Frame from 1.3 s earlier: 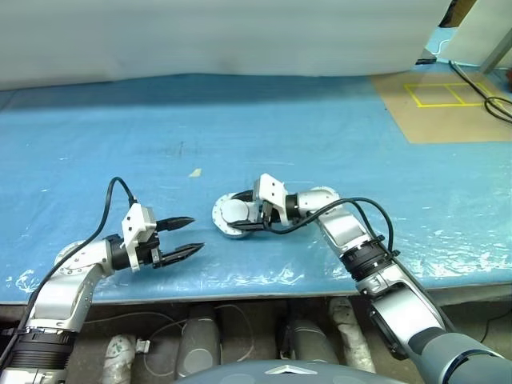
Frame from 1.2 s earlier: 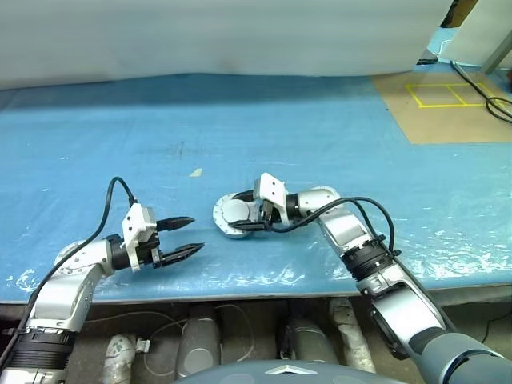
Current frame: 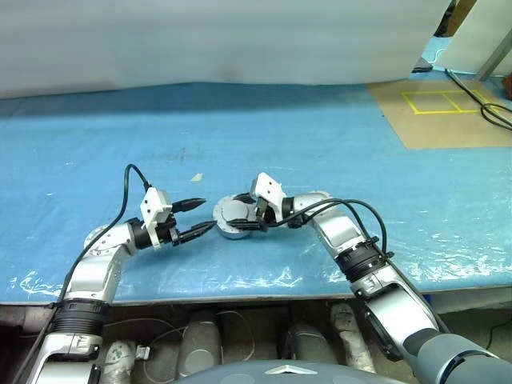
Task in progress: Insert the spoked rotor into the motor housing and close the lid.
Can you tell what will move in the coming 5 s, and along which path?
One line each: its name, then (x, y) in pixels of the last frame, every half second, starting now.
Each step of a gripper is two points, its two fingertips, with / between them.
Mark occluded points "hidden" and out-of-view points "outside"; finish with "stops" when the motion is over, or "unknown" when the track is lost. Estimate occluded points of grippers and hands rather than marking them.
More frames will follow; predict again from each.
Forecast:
round silver motor housing with lid: (235, 218) (236, 218) (237, 218) (237, 217) (238, 214) (238, 211) (238, 209) (235, 207) (233, 204) (227, 179) (222, 150)
left gripper: (206, 200)/(218, 222) (213, 204)/(220, 215) (217, 210)/(222, 213) (219, 212)/(223, 211) (220, 211)/(223, 210) (220, 209)/(223, 208) (219, 206)/(222, 204) (218, 198)/(221, 195) (218, 190)/(220, 186) (205, 184)/(207, 178) (190, 175)/(192, 167)
right gripper: (232, 198)/(226, 222) (234, 198)/(227, 224) (236, 196)/(228, 226) (241, 197)/(233, 224) (248, 203)/(242, 217) (256, 209)/(251, 211) (256, 211)/(252, 207) (252, 209)/(248, 205) (249, 208)/(245, 204) (244, 182)/(240, 176) (243, 156)/(239, 147)

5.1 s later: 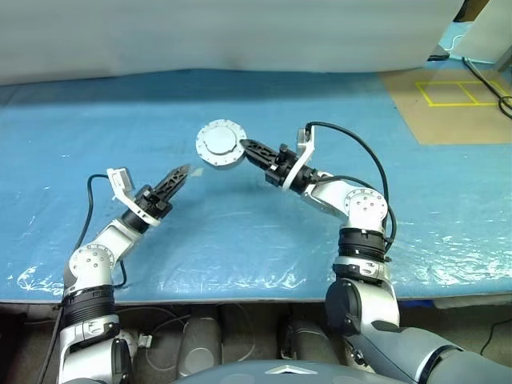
round silver motor housing with lid: (222, 144) (219, 140) (218, 139) (221, 142) (220, 137) (173, 133) (139, 145) (119, 160) (108, 168) (111, 167) (102, 171)
left gripper: (187, 174)/(190, 165) (207, 158)/(206, 147) (226, 142)/(226, 128) (226, 142)/(227, 129) (224, 134)/(226, 122) (177, 130)/(176, 118) (145, 142)/(143, 131) (128, 156)/(126, 146) (66, 162)/(67, 136) (61, 109)/(84, 100) (209, 130)/(223, 144)
right gripper: (243, 150)/(239, 141) (242, 146)/(238, 136) (241, 144)/(237, 134) (243, 147)/(239, 138) (242, 142)/(238, 130) (250, 142)/(242, 126) (249, 141)/(241, 127) (242, 141)/(236, 131) (241, 140)/(237, 133) (252, 136)/(245, 134) (274, 148)/(254, 166)

